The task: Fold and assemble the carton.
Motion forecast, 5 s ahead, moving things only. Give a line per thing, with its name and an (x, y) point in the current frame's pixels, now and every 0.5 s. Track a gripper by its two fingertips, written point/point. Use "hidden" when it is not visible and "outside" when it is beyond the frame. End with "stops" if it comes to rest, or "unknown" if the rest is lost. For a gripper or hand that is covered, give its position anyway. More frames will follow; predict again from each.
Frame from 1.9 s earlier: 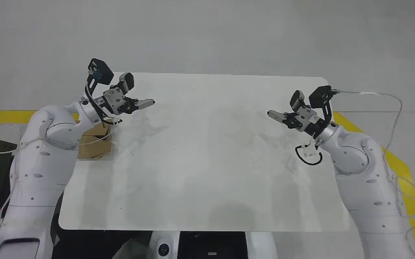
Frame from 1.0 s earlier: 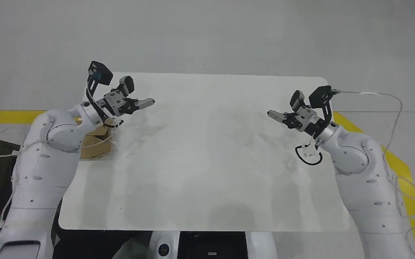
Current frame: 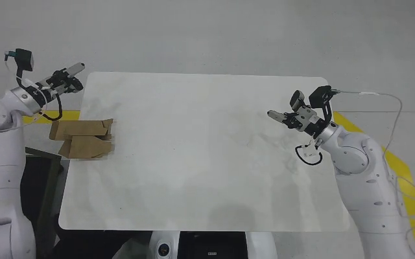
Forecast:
brown cardboard carton: (83, 138) (83, 138) (83, 138) (83, 138) (85, 133) (89, 125) (105, 113) (139, 95) (174, 97) (194, 126) (197, 148)
robot's left gripper: (79, 81)/(83, 64) (43, 88)/(47, 66) (27, 113)/(34, 89) (42, 134)/(53, 112) (52, 139)/(61, 119) (59, 122)/(59, 122) (64, 96)/(64, 96) (101, 72)/(101, 72) (154, 67)/(154, 67) (179, 101)/(179, 101) (186, 121)/(186, 121)

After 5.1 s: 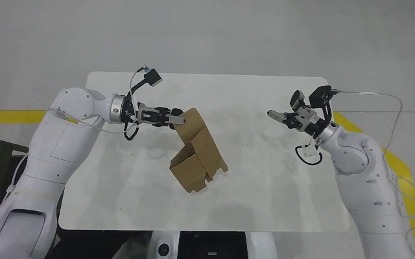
brown cardboard carton: (197, 152) (192, 148) (197, 168) (198, 170) (198, 171) (198, 170) (202, 157) (211, 128) (211, 125) (210, 125) (206, 136)
robot's left gripper: (186, 122)/(186, 122) (179, 118)/(179, 119) (188, 135)/(188, 135) (190, 137)/(190, 137) (191, 139)/(191, 139) (192, 140)/(192, 140) (184, 119)/(179, 127) (185, 124)/(183, 135) (190, 129)/(191, 137) (194, 133)/(194, 133) (187, 142)/(187, 142)
robot's right gripper: (267, 114)/(290, 94) (261, 119)/(278, 101) (238, 141)/(241, 120) (216, 162)/(213, 138) (203, 171)/(200, 152) (196, 168)/(196, 168) (203, 149)/(203, 149) (217, 120)/(217, 120) (217, 115)/(217, 115) (216, 116)/(216, 116) (232, 128)/(226, 120)

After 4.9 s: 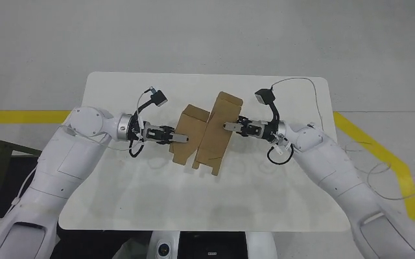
brown cardboard carton: (206, 133) (206, 146) (206, 159) (208, 153) (216, 128) (214, 114) (213, 115) (208, 117) stops
robot's left gripper: (189, 140)/(189, 140) (189, 157)/(190, 158) (189, 160)/(189, 160) (187, 158)/(188, 158) (179, 129)/(178, 128) (181, 124)/(177, 119) (181, 121)/(172, 114) (180, 117)/(172, 109) (179, 117)/(177, 111) (180, 118)/(180, 115) (180, 118)/(180, 118)
robot's right gripper: (225, 126)/(221, 120) (235, 136)/(229, 131) (225, 146)/(224, 145) (225, 143)/(225, 143) (235, 120)/(235, 119) (232, 111)/(232, 111) (231, 112)/(231, 112) (225, 115)/(225, 115) stops

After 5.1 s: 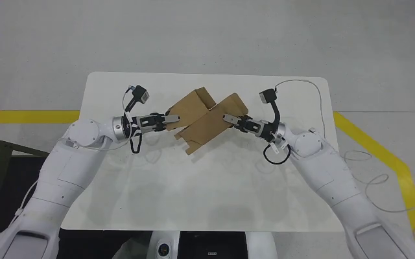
brown cardboard carton: (206, 118) (204, 128) (202, 137) (205, 139) (207, 141) (209, 143) (209, 145) (209, 145) (212, 140) stops
robot's left gripper: (180, 118)/(180, 118) (184, 126)/(184, 126) (187, 135)/(187, 135) (190, 141)/(190, 141) (190, 141)/(191, 141) (191, 143)/(191, 143) (191, 144)/(191, 144) (191, 145)/(192, 147) (189, 143)/(181, 142) (192, 143)/(177, 140) (198, 146)/(188, 146)
robot's right gripper: (223, 116)/(223, 116) (245, 115)/(245, 110) (225, 138)/(217, 128) (218, 138)/(213, 130) (210, 140)/(207, 135) (208, 139)/(206, 137) (202, 144)/(202, 142) (199, 145)/(199, 145) (203, 140)/(203, 140) (200, 138)/(200, 138) (198, 139)/(198, 139)

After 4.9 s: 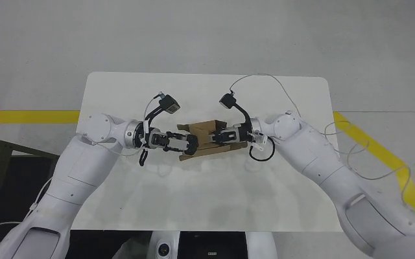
brown cardboard carton: (209, 139) (215, 134) (218, 135) (219, 138) (213, 147) (208, 153) (212, 142) (215, 128) (212, 123) (208, 122) (206, 123)
robot's left gripper: (198, 146)/(187, 146) (193, 138)/(183, 137) (191, 136)/(181, 134) (192, 137)/(184, 135) (191, 136)/(183, 132) (191, 136)/(183, 132) (191, 137)/(184, 134) (194, 142)/(187, 138) (197, 146)/(190, 143) stops
robot's right gripper: (197, 139)/(197, 139) (206, 133)/(206, 133) (213, 132)/(213, 131) (211, 137)/(211, 137) (206, 148)/(206, 148) (199, 156)/(199, 156) (207, 137)/(207, 137) (207, 127)/(207, 127) (203, 122)/(203, 122) (198, 125)/(198, 125) (195, 128)/(195, 128)

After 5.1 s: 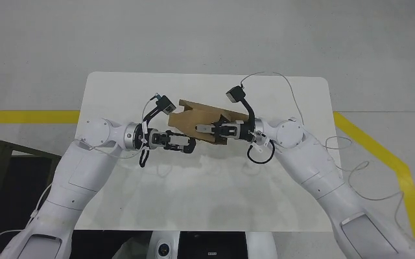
brown cardboard carton: (206, 123) (215, 126) (226, 133) (218, 135) (213, 132) (205, 134) (202, 134) (200, 134) (200, 134) (207, 127) (213, 120)
robot's left gripper: (196, 144)/(189, 141) (191, 139)/(183, 135) (178, 129)/(176, 125) (178, 132)/(181, 129) (179, 134)/(184, 133) (180, 134)/(184, 133) (182, 136)/(186, 136) (182, 136)/(187, 136) (183, 137)/(187, 137) (180, 135)/(184, 134) (184, 141)/(190, 142)
robot's right gripper: (195, 128)/(195, 128) (208, 125)/(207, 125) (219, 133)/(219, 133) (212, 137)/(212, 137) (206, 133)/(206, 133) (197, 139)/(197, 139) (195, 136)/(195, 136) (194, 137)/(194, 137) (192, 139)/(192, 139) (201, 128)/(201, 128) (208, 122)/(208, 122)

